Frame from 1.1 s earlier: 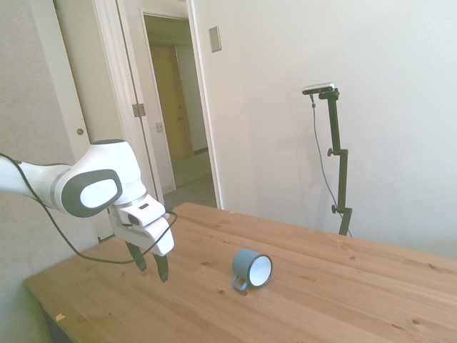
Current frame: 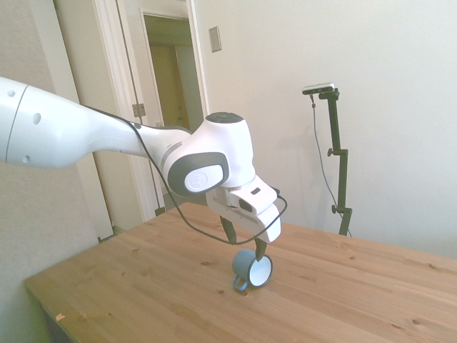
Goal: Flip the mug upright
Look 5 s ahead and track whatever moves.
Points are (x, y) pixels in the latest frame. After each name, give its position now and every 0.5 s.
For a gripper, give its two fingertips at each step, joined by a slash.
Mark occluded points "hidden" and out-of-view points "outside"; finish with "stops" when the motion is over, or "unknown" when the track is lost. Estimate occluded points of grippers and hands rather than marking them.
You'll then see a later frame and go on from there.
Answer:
blue enamel mug: (252, 269) (252, 269) (252, 269) (252, 269) (252, 269) (251, 269) (250, 266) (248, 259) (246, 252) (226, 258) (219, 275)
gripper: (261, 260)/(238, 244) (271, 269)/(249, 249) (259, 270)/(240, 247) (255, 267)/(237, 243) (250, 263)/(234, 239) (249, 264)/(235, 242) (247, 259)/(240, 249) (244, 253)/(242, 251) (237, 241)/(237, 241) (216, 252)/(216, 252) (211, 270)/(211, 270)

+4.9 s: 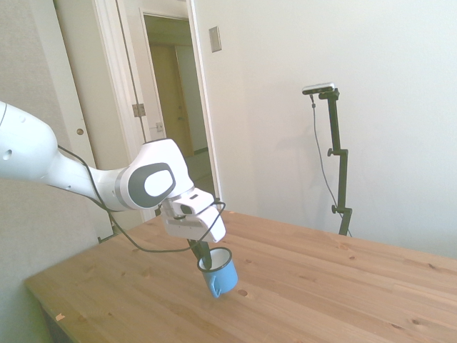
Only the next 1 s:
blue enamel mug: (218, 272) (222, 284) (226, 285)
gripper: (211, 268)/(211, 268) (214, 279)/(214, 279) (218, 279)/(218, 279)

